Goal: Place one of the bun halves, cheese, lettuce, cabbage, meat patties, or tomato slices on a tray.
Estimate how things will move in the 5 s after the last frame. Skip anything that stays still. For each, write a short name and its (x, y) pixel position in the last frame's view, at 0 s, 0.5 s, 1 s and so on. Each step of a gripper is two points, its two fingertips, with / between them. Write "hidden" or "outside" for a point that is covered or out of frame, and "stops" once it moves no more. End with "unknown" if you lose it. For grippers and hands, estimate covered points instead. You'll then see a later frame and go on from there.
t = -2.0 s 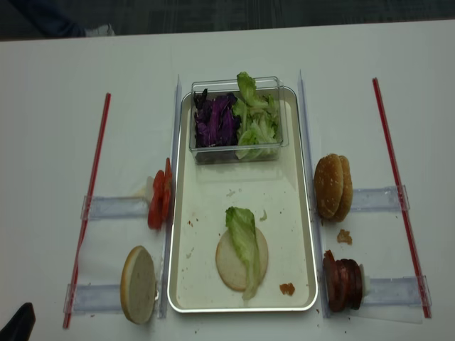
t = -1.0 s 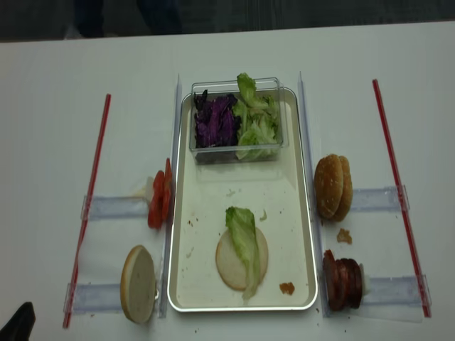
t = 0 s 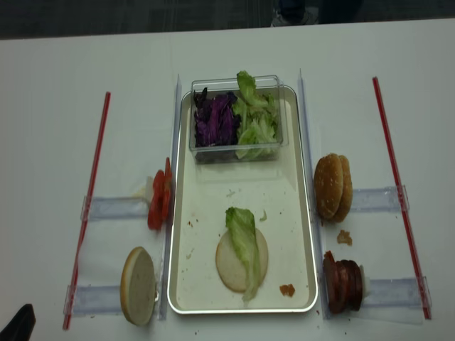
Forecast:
robot's right gripper: outside outside outside outside outside (445, 228)/outside (429, 224)/outside (422, 224)/(453, 226) (386, 230)/(417, 229) (346, 242)/(377, 238) (319, 269)/(348, 263)

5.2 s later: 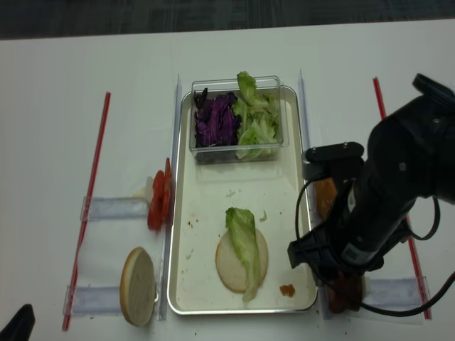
round reddish meat slice: (332, 281) (332, 281) (332, 281) (332, 281) (332, 281) (332, 280) (333, 276) (335, 272) (338, 268) (339, 266) (338, 255)
robot's right gripper: (313, 276)/(342, 269) (311, 273)/(337, 267) (316, 271)/(334, 267) (325, 269)/(333, 267) (328, 270)/(334, 268) (328, 266)/(334, 265) (333, 267)/(339, 265) (337, 261)/(344, 259) (342, 258)/(349, 256) (342, 256)/(348, 255) (343, 245)/(349, 244)

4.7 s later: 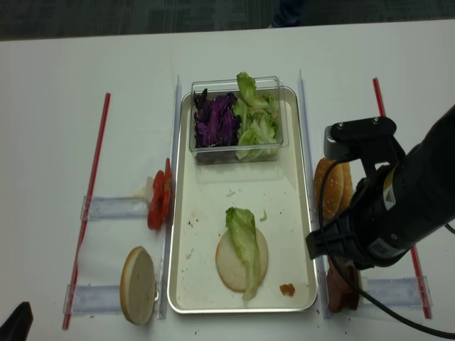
round reddish meat slice: (339, 265) (336, 248) (299, 244) (256, 246) (239, 252) (240, 250) (241, 248) (241, 248) (242, 249) (247, 253) (247, 250)
robot's right gripper: (341, 255)/(347, 253) (337, 236)/(343, 234) (286, 233)/(291, 232) (237, 236)/(241, 236) (219, 242)/(223, 242) (219, 240)/(222, 241) (224, 236)/(227, 237) (222, 235)/(225, 236) (225, 237)/(229, 238) (214, 232)/(236, 240) (216, 224)/(239, 231)

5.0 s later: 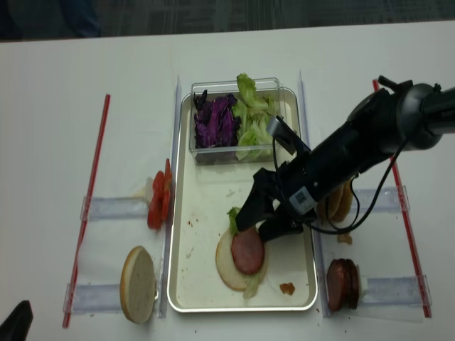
robot's right gripper: (216, 224)/(239, 231) (216, 214)/(240, 222) (221, 214)/(246, 221) (231, 222)/(256, 227) (245, 188)/(272, 189) (269, 174)/(298, 172) (314, 176)/(342, 170) (331, 172)/(359, 165) (372, 155)/(401, 151) (425, 146)/outside (427, 144)/outside

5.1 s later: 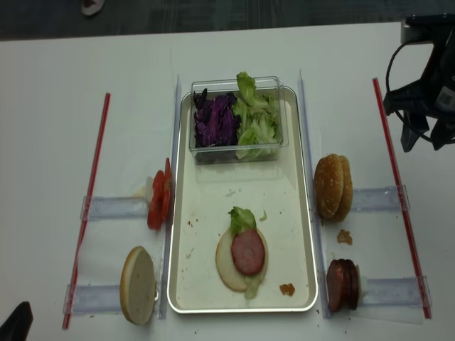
robot's right gripper: (428, 140)/outside (449, 147)/outside outside outside outside outside outside outside outside stops

